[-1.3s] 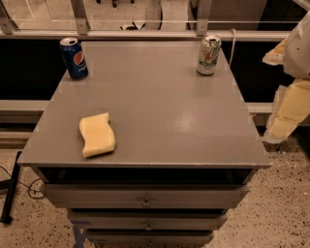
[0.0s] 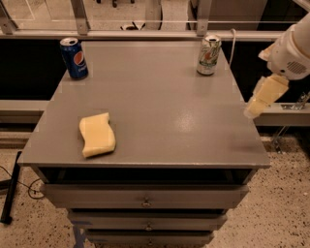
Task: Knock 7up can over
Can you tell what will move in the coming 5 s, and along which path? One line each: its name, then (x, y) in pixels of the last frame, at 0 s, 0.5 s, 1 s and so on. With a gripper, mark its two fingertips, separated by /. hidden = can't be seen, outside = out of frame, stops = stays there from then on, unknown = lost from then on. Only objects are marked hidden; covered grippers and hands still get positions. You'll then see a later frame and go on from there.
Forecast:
white and green 7up can: (209, 55) (209, 55) (209, 55) (209, 55) (209, 55) (206, 54) (190, 57) (168, 63) (157, 71) (152, 82) (149, 87)
robot gripper with yellow fingers: (248, 115)/(259, 55) (234, 97)/(254, 48) (220, 78)/(248, 41) (209, 68)/(234, 38) (202, 62)/(218, 40) (198, 60)/(209, 45) (184, 65)/(190, 49) (167, 73)/(168, 54) (160, 83)/(155, 63) (160, 92)/(147, 74) (159, 97)/(142, 80)

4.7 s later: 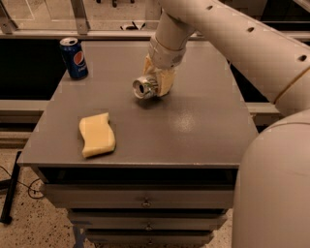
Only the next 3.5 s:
white and green 7up can: (150, 85) (149, 89) (151, 92) (151, 91) (148, 89) (144, 87) (140, 84) (138, 83)
robot gripper with yellow fingers: (159, 95)/(145, 77) (159, 98)/(141, 81) (170, 105)/(133, 74) (179, 105)/(129, 69) (180, 104)/(134, 66) (191, 98)/(158, 56) (201, 91)/(182, 46) (208, 87)/(198, 40)

